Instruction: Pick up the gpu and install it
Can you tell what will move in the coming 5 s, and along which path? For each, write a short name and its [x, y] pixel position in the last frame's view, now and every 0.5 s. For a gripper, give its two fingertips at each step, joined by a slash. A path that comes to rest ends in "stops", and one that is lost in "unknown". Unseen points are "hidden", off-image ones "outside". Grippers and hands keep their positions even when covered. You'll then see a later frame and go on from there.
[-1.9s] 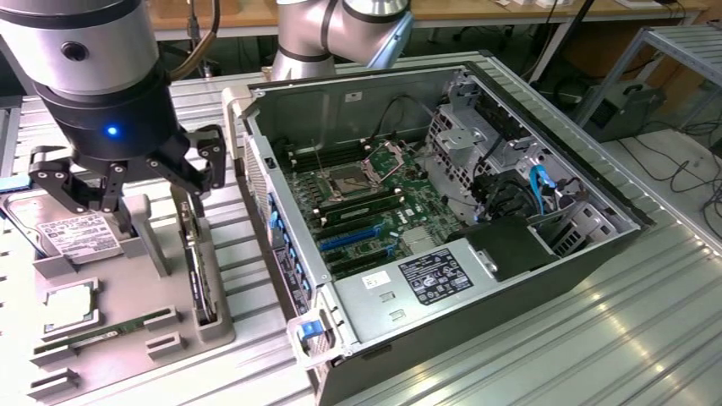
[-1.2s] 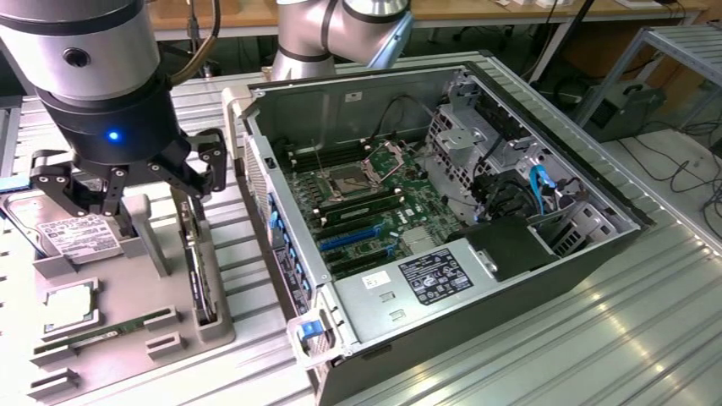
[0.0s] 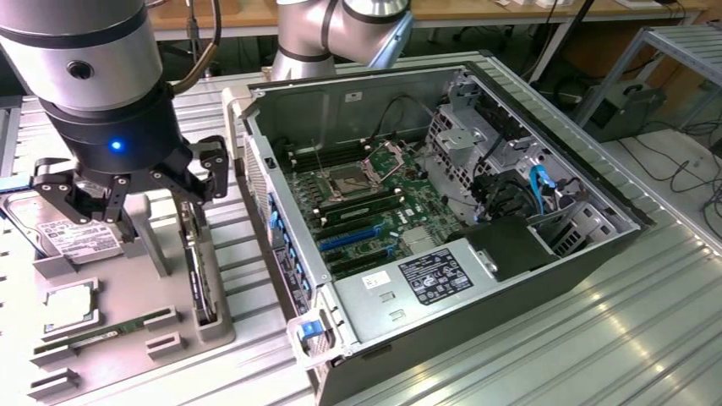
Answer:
gripper: [199, 221]/[134, 235] [200, 224]/[135, 238] [201, 229]/[136, 243] [201, 233]/[136, 247] [202, 236]/[137, 250] [203, 240]/[138, 255] [204, 245]/[139, 260] [204, 248]/[139, 263] [205, 250]/[140, 265] stops

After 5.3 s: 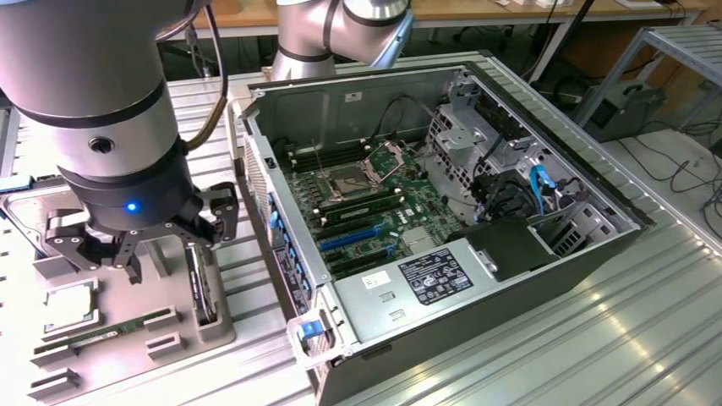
gripper: [207, 260]/[142, 275] [207, 263]/[143, 278] [208, 266]/[143, 281] [208, 268]/[144, 284] [208, 271]/[144, 286] [208, 273]/[143, 289] [208, 276]/[144, 291] [208, 279]/[144, 294] [210, 278]/[148, 293] [208, 273]/[147, 286] [208, 269]/[148, 281]

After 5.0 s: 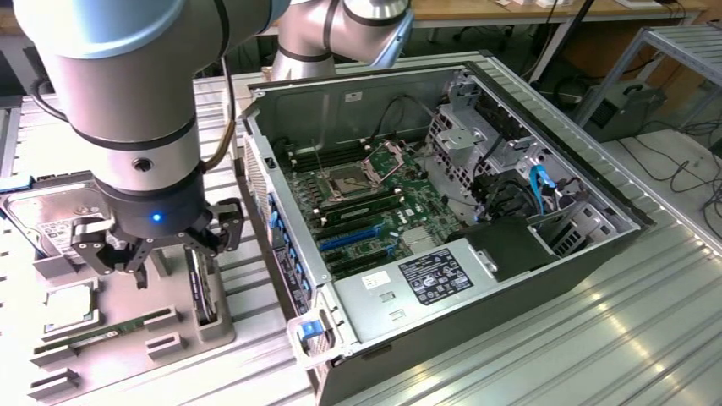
gripper: [208, 269]/[148, 281] [209, 271]/[149, 283] [210, 272]/[150, 285] [212, 271]/[152, 283] [216, 258]/[162, 274] [215, 272]/[173, 287] [209, 274]/[182, 283] [203, 276]/[188, 281] [202, 274]/[187, 278] [201, 270]/[185, 274] [200, 267]/[184, 272]

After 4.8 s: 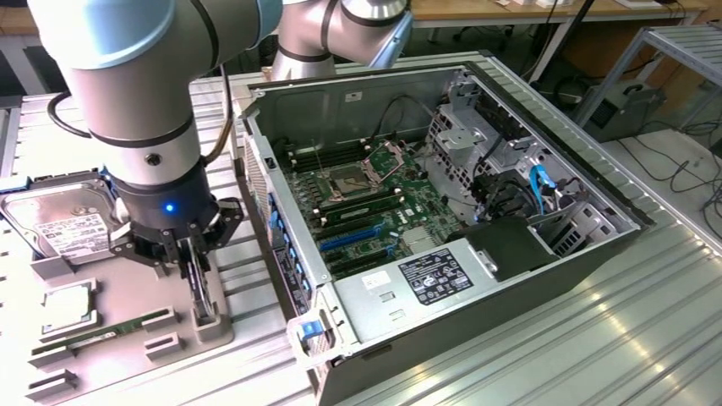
graphics card: [193, 261] [192, 258] [191, 257] [190, 256] [189, 254] [188, 253] [187, 251] [187, 250] stops
gripper: [200, 268]/[185, 273] [199, 266]/[184, 270] [199, 264]/[183, 269] [199, 263]/[182, 267] [198, 261]/[182, 266] [197, 260]/[181, 264] [197, 257]/[180, 262] [196, 256]/[180, 260] stops

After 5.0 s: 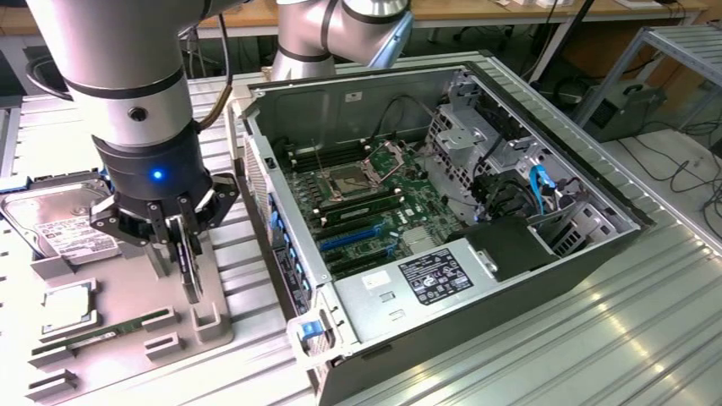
graphics card: [185, 245] [185, 243] [184, 243] [184, 241] [183, 239] [182, 237] [182, 235] [181, 233] [180, 231] [180, 228] [179, 224]
gripper: [195, 250]/[178, 255] [195, 249]/[178, 254] [194, 248]/[177, 253] [194, 246]/[177, 251] [193, 245]/[176, 250] [193, 243]/[176, 248] [192, 241]/[175, 246] [192, 239]/[174, 244] [191, 237]/[173, 242] [190, 234]/[172, 238] [190, 231]/[171, 236]

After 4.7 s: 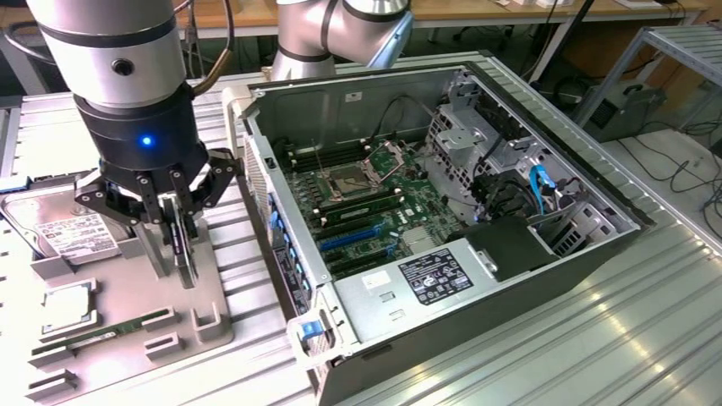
graphics card: [179, 227] [178, 223] [177, 219] [175, 215] [174, 211] [173, 207] [172, 204] [171, 200] [170, 196] [170, 191] [169, 187]
gripper: [190, 233]/[172, 237] [189, 230]/[171, 235] [188, 225]/[169, 229] [186, 220]/[167, 225] [185, 217]/[166, 222] [184, 214]/[165, 219] [184, 211]/[164, 216] [183, 208]/[163, 212] [182, 205]/[162, 209] [181, 201]/[161, 206] [181, 197]/[160, 202]

